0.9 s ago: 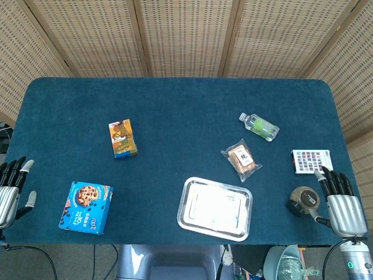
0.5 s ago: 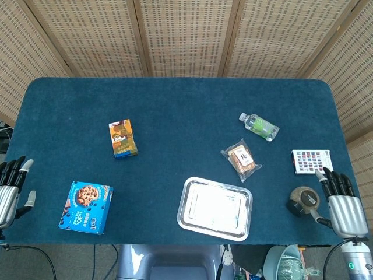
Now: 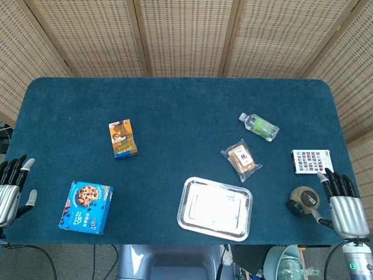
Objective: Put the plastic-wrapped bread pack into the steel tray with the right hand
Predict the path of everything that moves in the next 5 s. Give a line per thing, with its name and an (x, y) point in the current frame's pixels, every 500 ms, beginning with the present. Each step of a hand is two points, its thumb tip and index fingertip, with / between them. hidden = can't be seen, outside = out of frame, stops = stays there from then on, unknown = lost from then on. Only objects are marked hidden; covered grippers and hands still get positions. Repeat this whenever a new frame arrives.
left robot hand: (34, 191)/(33, 160) (34, 190)/(33, 159) (36, 191)/(34, 159) (34, 190)/(31, 159) (33, 189)/(31, 158) (32, 188)/(29, 157) stops
right robot hand: (314, 211)/(318, 173) (307, 209)/(311, 170) (294, 208)/(290, 170) (268, 199)/(256, 163) (257, 198)/(245, 163) (248, 193)/(235, 161) (244, 186)/(228, 155) (242, 181)/(226, 152) (243, 179)/(227, 151) (245, 178)/(229, 151) (248, 177)/(231, 155)

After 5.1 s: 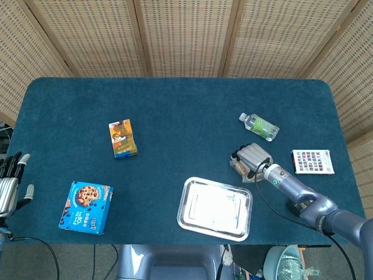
plastic-wrapped bread pack: (245, 164) (244, 164) (241, 165) (233, 177) (224, 191) (221, 203) (219, 211) (218, 215) stops
left robot hand: (31, 186)/(29, 155) (31, 186)/(29, 155) (34, 186)/(33, 156) (36, 187)/(34, 156) (34, 187)/(33, 156) (33, 187)/(32, 156) (33, 189)/(32, 157) (33, 189)/(32, 157) (33, 189)/(32, 157) (35, 188)/(35, 157) (39, 188)/(38, 157)
right robot hand: (248, 177)/(232, 156) (246, 177)/(230, 156) (244, 178)/(227, 156) (238, 191)/(219, 167) (230, 202)/(210, 178) (227, 212)/(207, 189) (226, 219)/(205, 194) (230, 215)/(205, 182) (249, 198)/(228, 159) (290, 180)/(283, 140) (326, 189)/(331, 147)

